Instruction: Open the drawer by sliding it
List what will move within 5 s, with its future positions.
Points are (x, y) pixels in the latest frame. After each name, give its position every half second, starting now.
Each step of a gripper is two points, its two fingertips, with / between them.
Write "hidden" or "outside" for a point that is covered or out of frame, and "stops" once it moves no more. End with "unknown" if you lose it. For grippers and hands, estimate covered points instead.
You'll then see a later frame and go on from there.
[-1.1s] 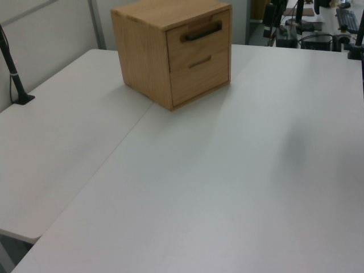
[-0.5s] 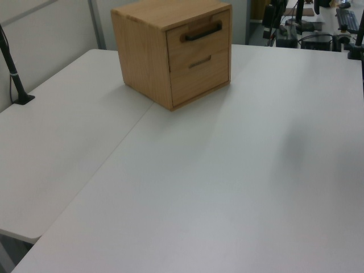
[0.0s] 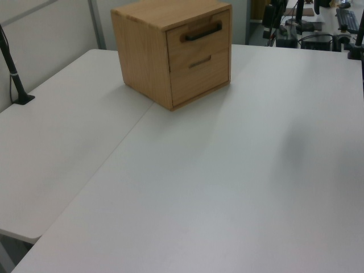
wooden drawer with black handle: (183, 35) (183, 35) (183, 35) (183, 35) (183, 35) (183, 35) (183, 35) (183, 35) (188, 37) (195, 41) (202, 47)
gripper: (275, 28)/(266, 38) (273, 32)/(257, 39) (265, 28)/(240, 24) (234, 32)/(220, 26) (217, 34)/(210, 30) (215, 34)/(208, 29) (214, 35)/(207, 30) (214, 37)/(207, 32) (217, 37)/(212, 34) (229, 41)/(223, 39) (238, 48)/(232, 47)

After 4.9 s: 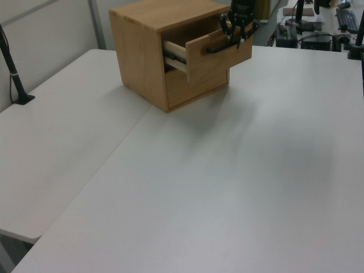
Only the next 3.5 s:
wooden drawer with black handle: (201, 46) (204, 51) (203, 56) stops
wooden cabinet: (169, 52) (163, 55) (147, 60) stops
gripper: (236, 46)/(230, 45) (242, 51)/(235, 51) (246, 53)/(240, 53) (247, 53)/(239, 53) (256, 41)/(230, 42) (260, 33)/(238, 37) (268, 30)/(253, 39) (271, 27)/(262, 38)

